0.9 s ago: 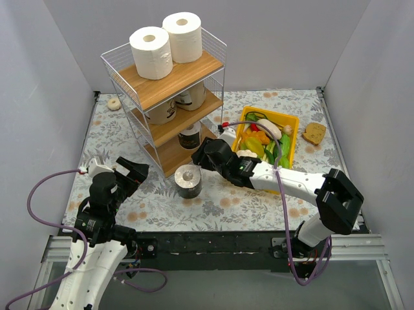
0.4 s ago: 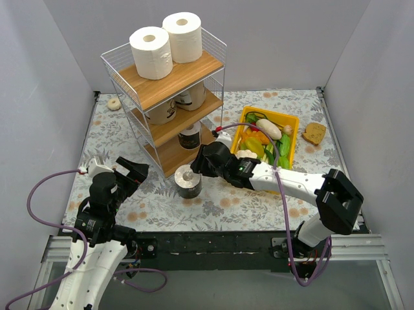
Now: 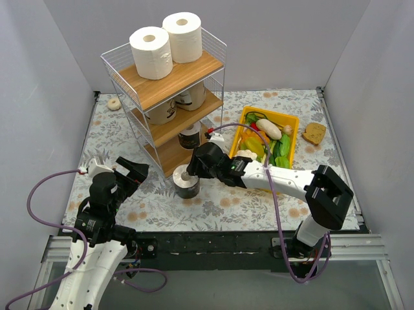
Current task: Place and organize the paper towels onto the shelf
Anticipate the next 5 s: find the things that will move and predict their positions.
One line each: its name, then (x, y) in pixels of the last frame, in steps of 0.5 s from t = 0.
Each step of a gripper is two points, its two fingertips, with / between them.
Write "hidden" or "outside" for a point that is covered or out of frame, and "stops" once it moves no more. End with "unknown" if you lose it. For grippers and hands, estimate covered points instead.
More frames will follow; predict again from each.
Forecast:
black-wrapped paper roll: (186, 181) (187, 179) (187, 178) (187, 178) (186, 176) (183, 165) (173, 157) (169, 155) (169, 154) (166, 153) (164, 151)
robot's right gripper: (188, 169)/(199, 170) (189, 169)/(203, 170) (190, 169)/(205, 169) (191, 171)/(201, 172) (191, 169)/(198, 170) (193, 159)/(199, 161) (179, 150)/(186, 152) (172, 145)/(183, 150) (181, 149)/(186, 151) (177, 156)/(180, 157) (183, 160)/(187, 162)

